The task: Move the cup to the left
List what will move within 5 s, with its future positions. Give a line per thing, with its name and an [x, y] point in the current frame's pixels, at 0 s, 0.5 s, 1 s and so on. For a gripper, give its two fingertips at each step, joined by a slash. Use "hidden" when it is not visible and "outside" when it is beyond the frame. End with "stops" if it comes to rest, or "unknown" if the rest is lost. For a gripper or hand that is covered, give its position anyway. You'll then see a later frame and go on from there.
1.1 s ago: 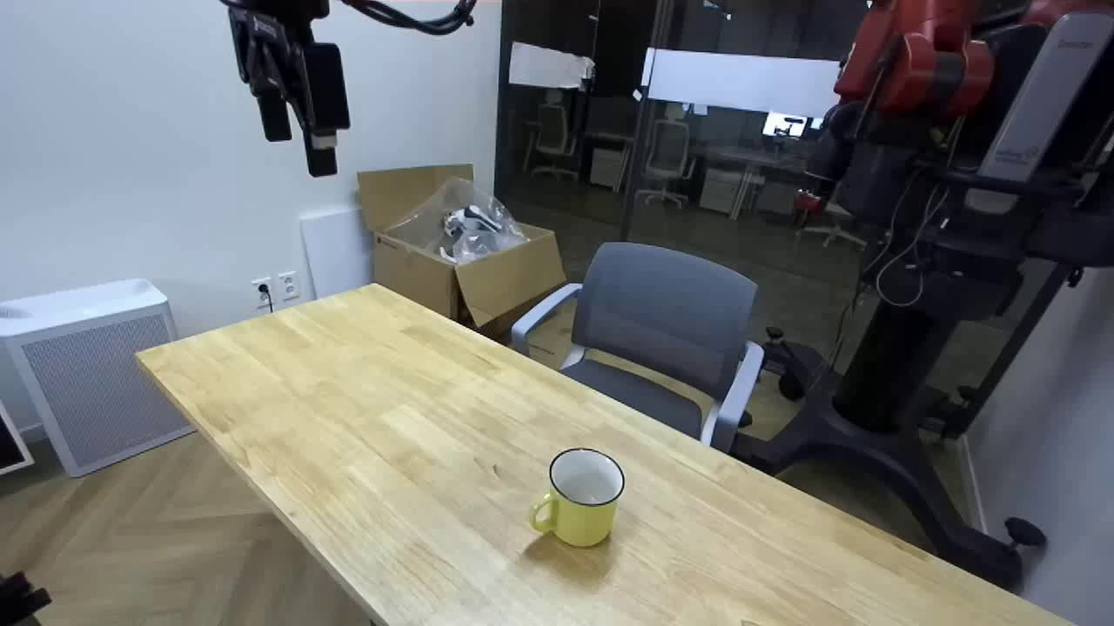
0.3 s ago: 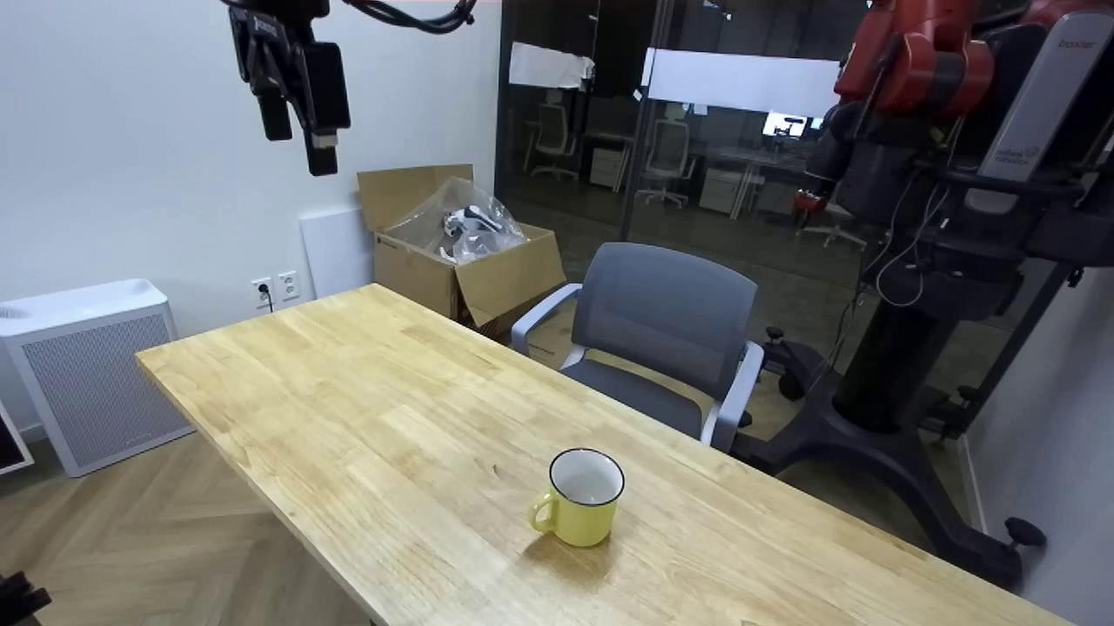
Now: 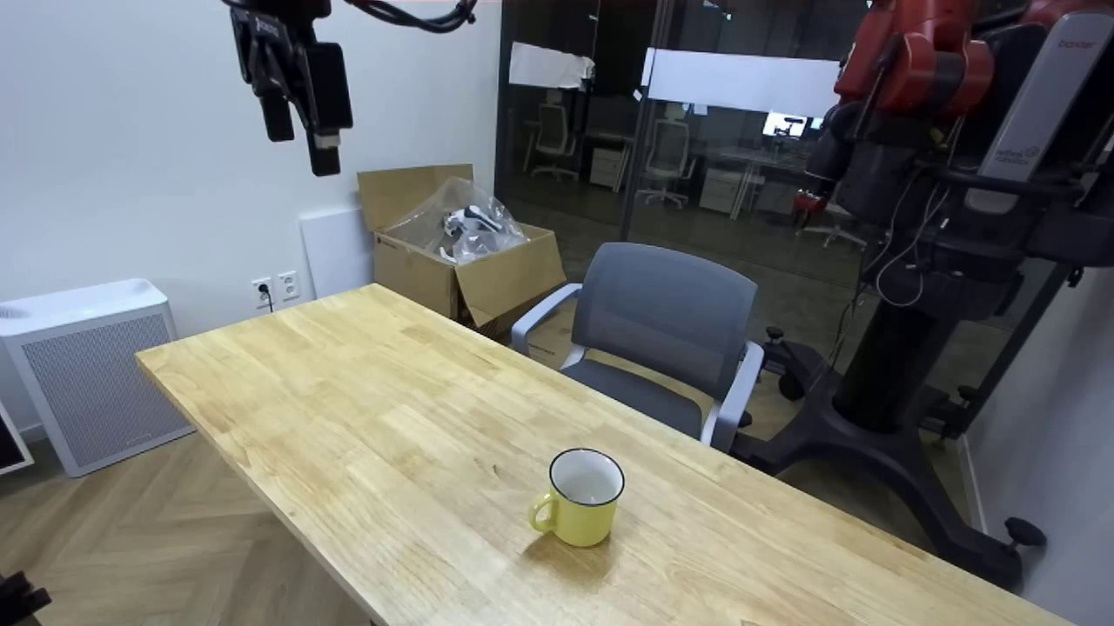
gripper: [329, 170]/[286, 139] [505, 200]/[450, 193] [546, 231]/[489, 224] [576, 296]/[519, 271] [591, 384]/[537, 347] [617, 403]/[562, 369] [625, 430]/[585, 386] [604, 462]/[573, 414] [592, 478]/[563, 430] [591, 493]/[562, 447] [590, 483]/[575, 461]

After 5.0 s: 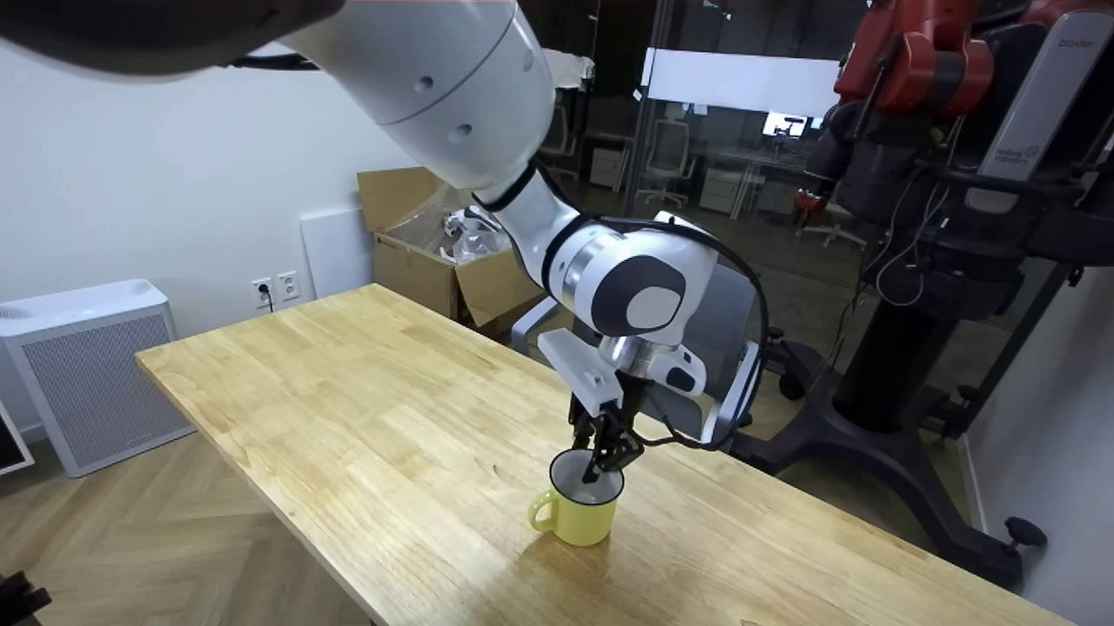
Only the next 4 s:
yellow enamel mug: [580, 497] [601, 499] [599, 496] [592, 492] [547, 475] [501, 468] [458, 469] [447, 472] [435, 476]
gripper: [590, 483]/[575, 461] [589, 470]/[586, 465] [590, 470]/[586, 465] [580, 466]/[577, 461] [531, 445]/[528, 441] [510, 440]/[508, 436] [441, 442]/[441, 438] [436, 447]/[436, 442] [437, 458]/[439, 435]

